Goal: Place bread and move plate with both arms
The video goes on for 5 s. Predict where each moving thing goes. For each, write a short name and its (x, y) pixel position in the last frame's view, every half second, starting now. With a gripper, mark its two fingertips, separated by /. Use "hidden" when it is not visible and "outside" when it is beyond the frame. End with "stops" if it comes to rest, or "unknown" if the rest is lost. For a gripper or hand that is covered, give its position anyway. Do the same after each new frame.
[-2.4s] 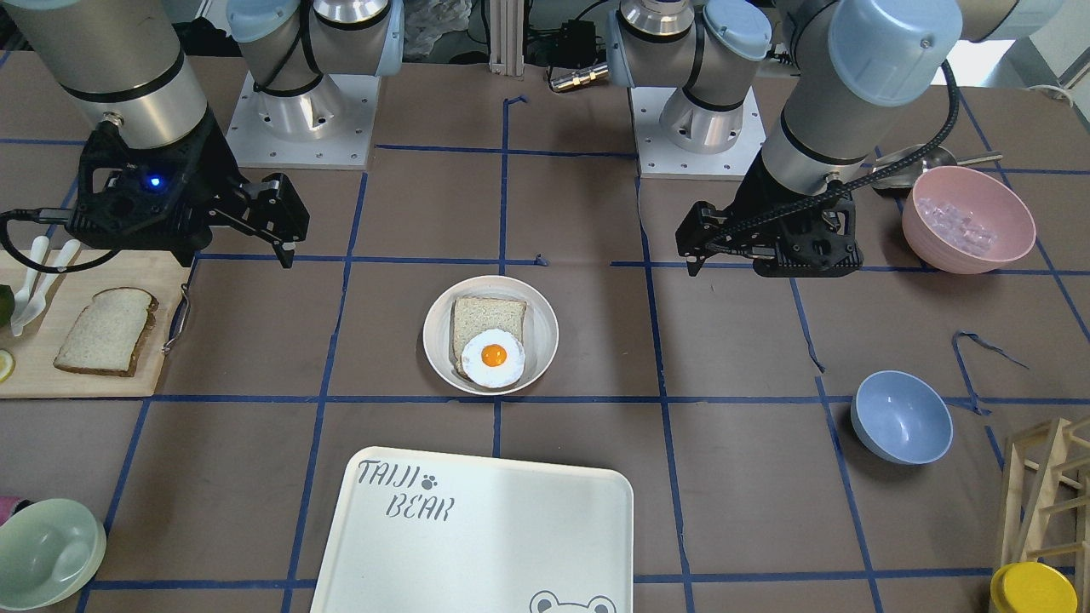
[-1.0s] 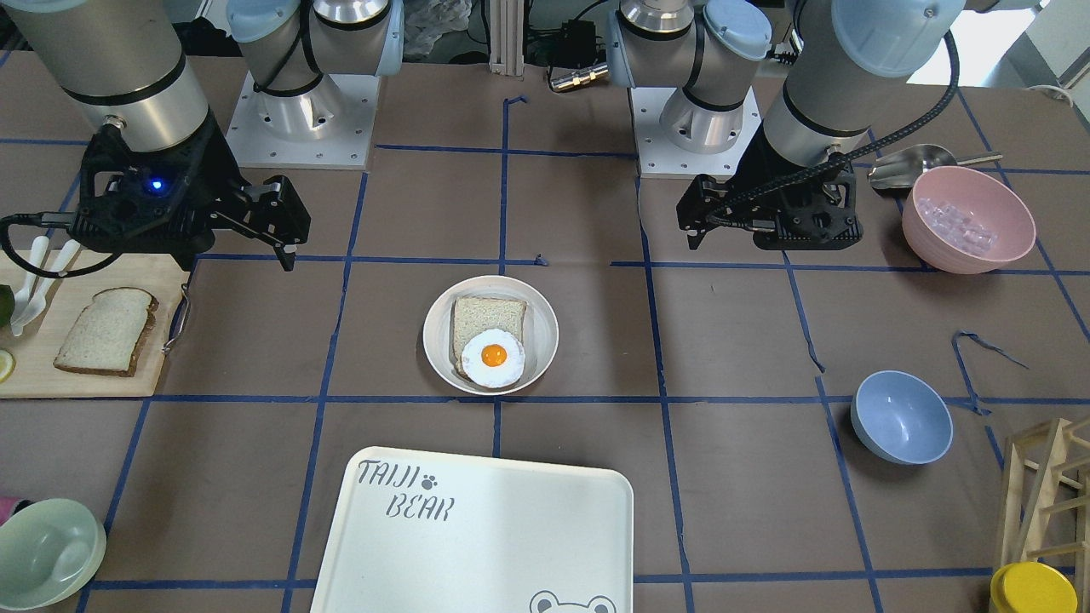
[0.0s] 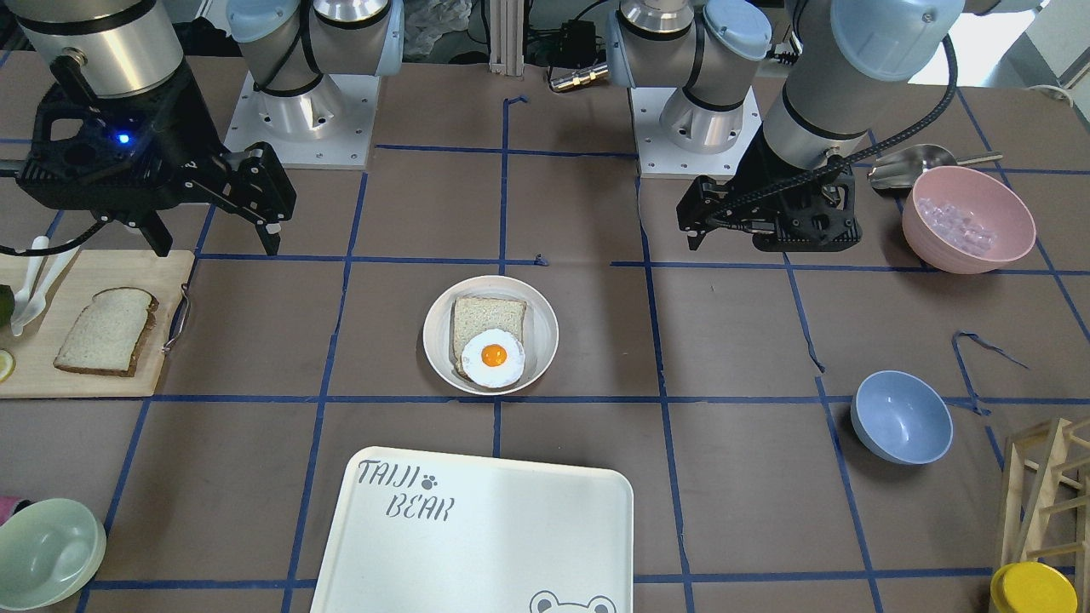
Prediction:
robot's right gripper: (273, 245)/(173, 245) (279, 248)/(181, 248) (283, 254)/(188, 251) (270, 266)/(181, 259) (185, 298)/(112, 278) (149, 328)/(97, 315) (153, 335)/(110, 328) (154, 330)/(122, 325) (140, 327)/(137, 327) (126, 326)/(123, 326) (115, 319)/(112, 318)

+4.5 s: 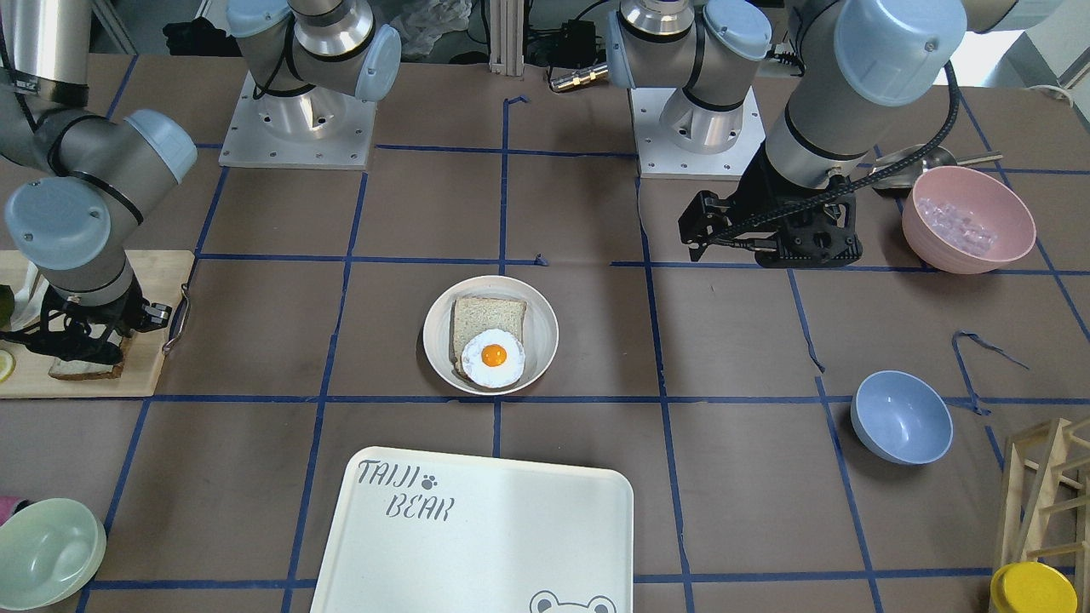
top bread slice with brown crust: (95, 339) (94, 342) (181, 341) (310, 337) (401, 336) (482, 335) stops
robot's right gripper: (129, 327)/(126, 326) (114, 320)/(112, 319) (181, 305)/(178, 304) (369, 295)/(367, 294) (482, 305)/(480, 305) (505, 305)/(503, 305) (500, 298)/(497, 298) (498, 296)/(496, 296) (506, 301)/(493, 299) (533, 309)/(478, 305) (447, 308)/(371, 308)

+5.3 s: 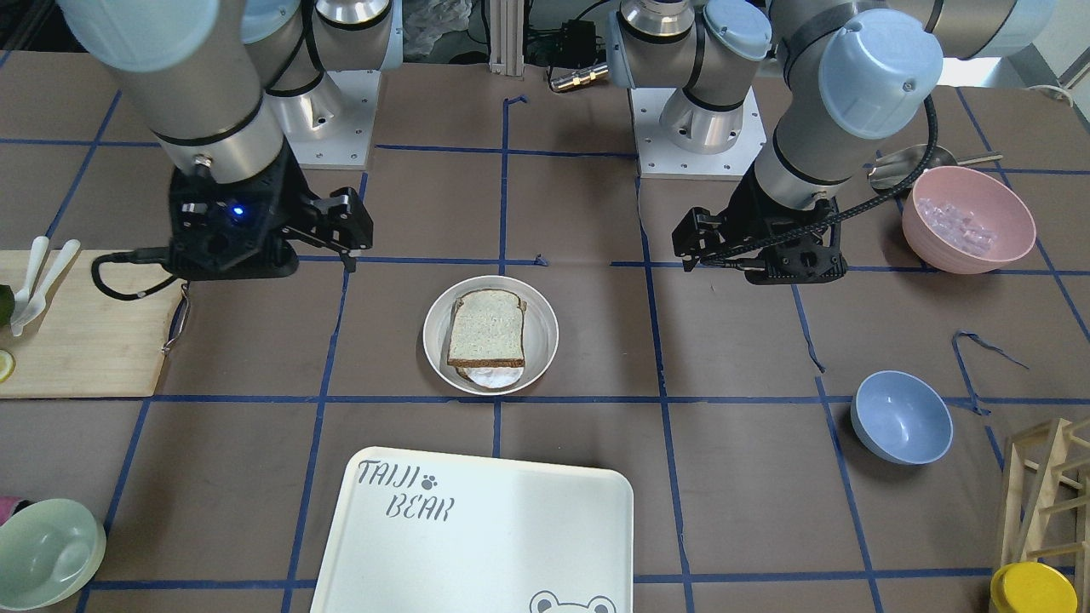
top bread slice with brown crust: (487, 330) (487, 330) (487, 330) (487, 330) (487, 330) (487, 330) (488, 333) (490, 342) (492, 352) (500, 378) (506, 435)
round white plate: (490, 335) (490, 335) (490, 335) (490, 335) (490, 335) (489, 335) (490, 337) (498, 344) (505, 351) (518, 375) (532, 430)
square bottom bread slice: (489, 335) (489, 335) (489, 335) (489, 335) (489, 335) (489, 335) (490, 337) (495, 344) (501, 350) (513, 374) (525, 430)
fried egg: (494, 358) (494, 358) (494, 358) (494, 358) (493, 358) (493, 358) (494, 360) (502, 371) (509, 381) (522, 409) (534, 467)
robot's left gripper: (756, 263)/(688, 265) (728, 294)/(663, 296) (658, 309)/(598, 317) (615, 321)/(558, 331) (589, 337)/(547, 342) (572, 341)/(535, 340) (554, 342)/(544, 341) (550, 346)/(546, 345) (562, 349)/(559, 349) (601, 367)/(598, 367) (612, 431)/(608, 431)
robot's right gripper: (355, 266)/(268, 269) (299, 253)/(204, 256) (299, 251)/(206, 254) (300, 252)/(208, 254) (300, 252)/(209, 255) (299, 253)/(207, 255) (301, 254)/(211, 256) (300, 255)/(211, 256) (298, 255)/(209, 256) (288, 257)/(197, 257) (288, 258)/(197, 257)

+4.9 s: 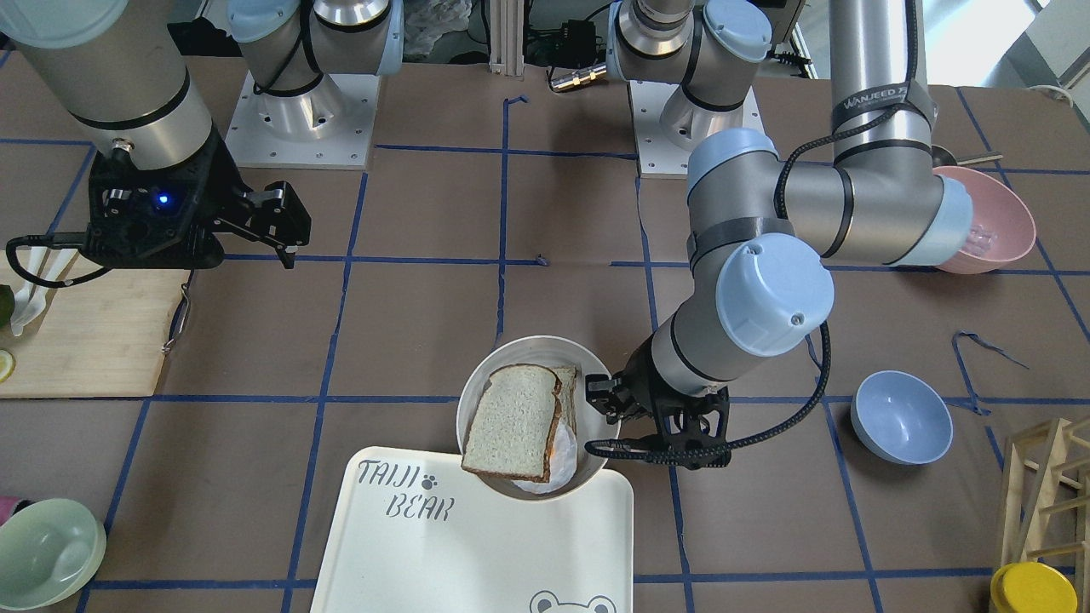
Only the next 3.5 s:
top bread slice with brown crust: (513, 422) (484, 481) (455, 541) (438, 576) stops
round white plate: (538, 417) (509, 475) (480, 533) (461, 566) stops
square bottom bread slice: (531, 417) (503, 475) (475, 533) (456, 566) stops
fried egg: (540, 455) (512, 512) (485, 569) (468, 602) stops
robot's left gripper: (614, 415)/(611, 414) (595, 493)/(592, 493) (559, 565)/(556, 564) (544, 568)/(540, 567) (560, 570)/(532, 568) (649, 532)/(583, 534) (734, 422)/(659, 427) (784, 334)/(707, 342)

